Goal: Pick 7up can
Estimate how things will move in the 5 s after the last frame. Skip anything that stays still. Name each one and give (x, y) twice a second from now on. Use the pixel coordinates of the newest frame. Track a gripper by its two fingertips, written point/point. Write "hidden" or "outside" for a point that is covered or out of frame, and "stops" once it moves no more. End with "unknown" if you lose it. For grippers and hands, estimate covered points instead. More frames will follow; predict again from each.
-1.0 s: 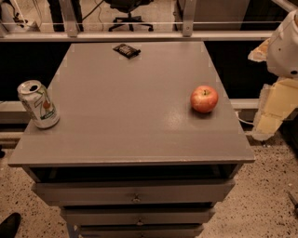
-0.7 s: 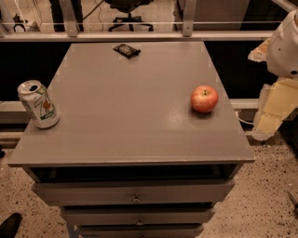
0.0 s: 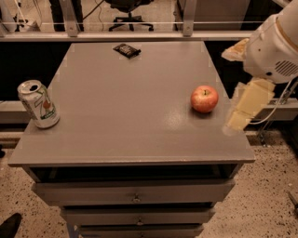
robot gripper: (228, 132)/(223, 55) (188, 127)/(187, 50) (149, 122)/(150, 45) (115, 123)/(121, 47) (91, 133)/(105, 64) (74, 129)/(92, 68) (58, 127)/(77, 70) (43, 128)/(62, 72) (28, 129)/(47, 74) (21, 123)/(37, 82) (24, 116)/(35, 89)

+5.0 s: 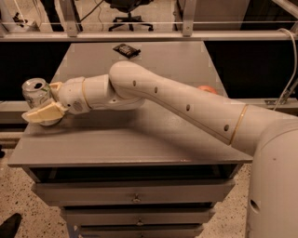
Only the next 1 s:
7up can: (42, 102) (63, 84) (89, 60)
robot gripper: (24, 116)/(35, 89) (47, 97)/(57, 71) (72, 73)/(84, 47)

